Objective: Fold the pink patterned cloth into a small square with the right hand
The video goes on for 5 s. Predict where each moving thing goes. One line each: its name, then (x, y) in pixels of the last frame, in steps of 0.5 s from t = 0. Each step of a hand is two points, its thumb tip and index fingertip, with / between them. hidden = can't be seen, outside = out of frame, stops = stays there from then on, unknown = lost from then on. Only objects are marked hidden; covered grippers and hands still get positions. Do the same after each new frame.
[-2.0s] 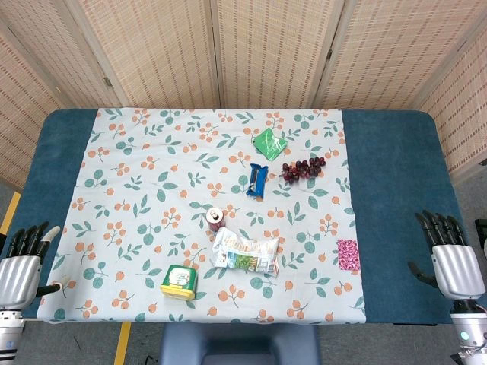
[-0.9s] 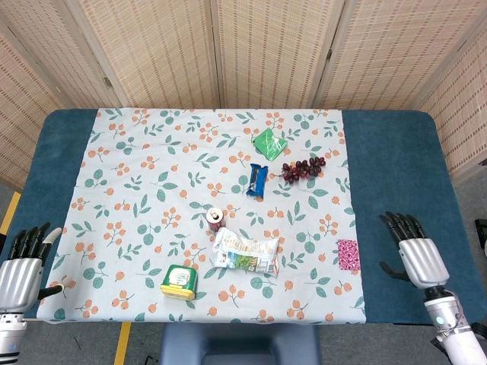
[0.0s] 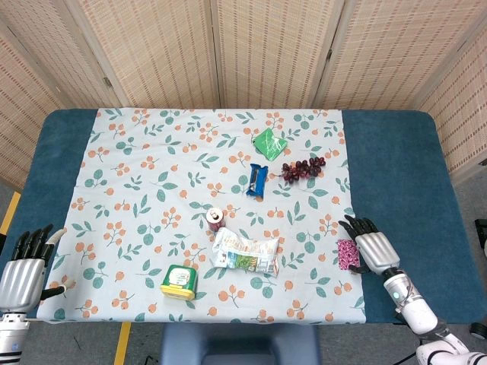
pink patterned card: (348, 255) (348, 255) (348, 247) (346, 233) (347, 227) (347, 227) (347, 227) (348, 219) stops
pink patterned card: (348, 255) (348, 255) (348, 249) (347, 240) stops
left robot hand: (74, 281)/(64, 230) (75, 281)/(65, 230) (75, 281)/(65, 230) (75, 281)/(64, 230) (75, 281)/(64, 230) (75, 283)/(65, 231) (75, 283)/(65, 232) (75, 283)/(65, 232) (76, 283)/(66, 233) (79, 283)/(70, 236) (81, 285)/(72, 238)
right robot hand: (348, 266)/(339, 221) (346, 270)/(336, 226) (345, 262)/(334, 219) (343, 246)/(333, 207) (343, 240)/(333, 198) (347, 250)/(336, 208) (347, 243)/(336, 201) (348, 233)/(340, 191) (348, 234)/(344, 196) (346, 251)/(355, 233) (345, 256)/(354, 241)

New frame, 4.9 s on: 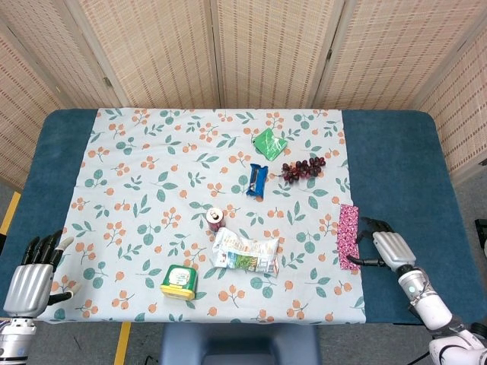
pink patterned card: (347, 239) (346, 239) (346, 239) (345, 239) (345, 239) (342, 238) (333, 236) (323, 231) stops
right robot hand: (347, 256)/(356, 241) (338, 257)/(348, 242) (330, 258)/(339, 241) (345, 255)/(354, 241) (347, 251)/(357, 239) (341, 251)/(352, 237) (332, 249)/(344, 237) (324, 246)/(335, 231) (335, 259)/(340, 235) (347, 272)/(348, 241) (344, 271)/(343, 237)

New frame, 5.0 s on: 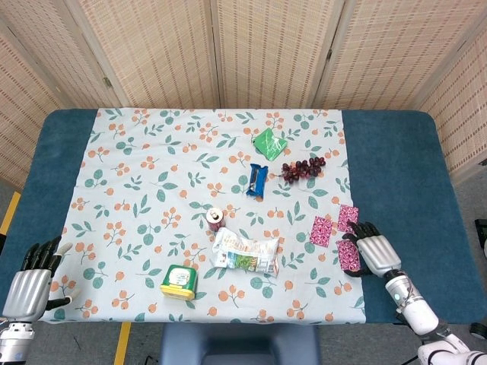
pink patterned card: (348, 255) (348, 255) (350, 255) (352, 240) (351, 224) (349, 218) stops
right robot hand: (344, 271)/(343, 237) (346, 270)/(346, 237) (347, 271)/(348, 238) (350, 253)/(355, 226) (346, 236)/(354, 212) (345, 231)/(352, 205) (343, 232)/(350, 202) (335, 235)/(339, 203) (316, 249)/(320, 216) stops

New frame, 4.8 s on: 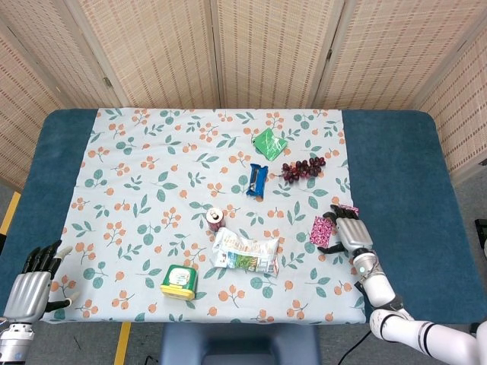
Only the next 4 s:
pink patterned card: (321, 231) (319, 232) (322, 230) (342, 222) (353, 219) (350, 219) stops
left robot hand: (78, 294)/(72, 248) (79, 294)/(72, 248) (79, 294)/(72, 249) (80, 294)/(72, 248) (82, 294)/(76, 247) (82, 294)/(76, 248) (82, 294)/(75, 248) (81, 290)/(73, 244) (80, 285)/(69, 238)
right robot hand: (317, 248)/(323, 216) (315, 247)/(321, 217) (319, 244)/(325, 216) (339, 236)/(344, 207) (348, 232)/(353, 204) (346, 232)/(351, 203) (345, 233)/(349, 202) (362, 239)/(366, 203) (384, 246)/(389, 205)

